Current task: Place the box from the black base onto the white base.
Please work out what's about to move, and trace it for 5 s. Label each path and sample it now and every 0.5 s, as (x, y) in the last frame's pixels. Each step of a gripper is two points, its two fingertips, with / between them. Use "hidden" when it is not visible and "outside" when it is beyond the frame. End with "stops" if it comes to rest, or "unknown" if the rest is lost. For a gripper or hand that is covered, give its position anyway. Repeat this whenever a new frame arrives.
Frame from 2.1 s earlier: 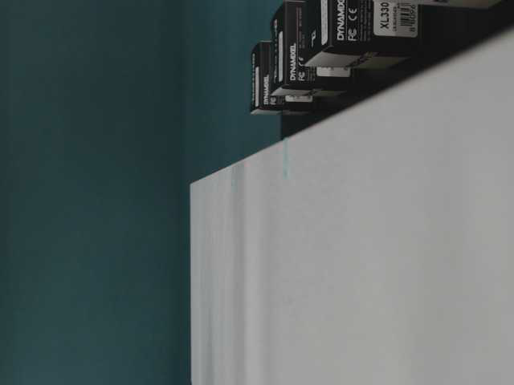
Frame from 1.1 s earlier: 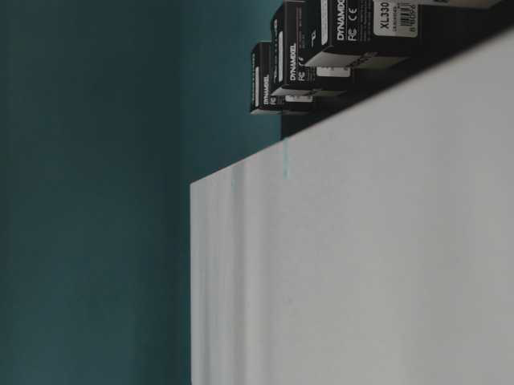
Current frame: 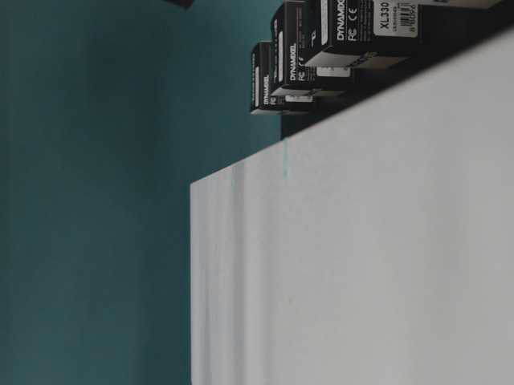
small black Dynamixel box: (283, 78) (283, 78) (283, 78) (283, 78) (283, 78) (283, 79) (246, 91) (153, 121) (130, 171) (148, 204) (163, 214)
black robot gripper: (190, 4)/(188, 7) (231, 3)/(227, 7) (269, 22)/(260, 30) (293, 38)/(279, 50) (298, 60)/(284, 72) (298, 74)/(286, 83) (259, 90)/(251, 95) (163, 117)/(157, 120) (137, 169)/(133, 170) (157, 203)/(152, 202) (173, 214)/(167, 213)

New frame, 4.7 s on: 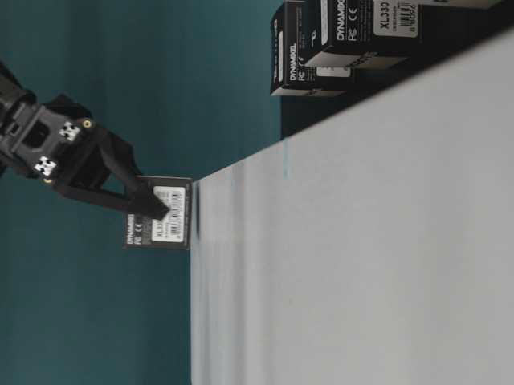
black robot gripper: (168, 213)/(162, 211) (177, 216)/(171, 214) (138, 210)/(129, 211) (99, 204)/(87, 207) (71, 155)/(65, 158) (50, 96)/(44, 99) (57, 28)/(51, 32) outside outside outside outside

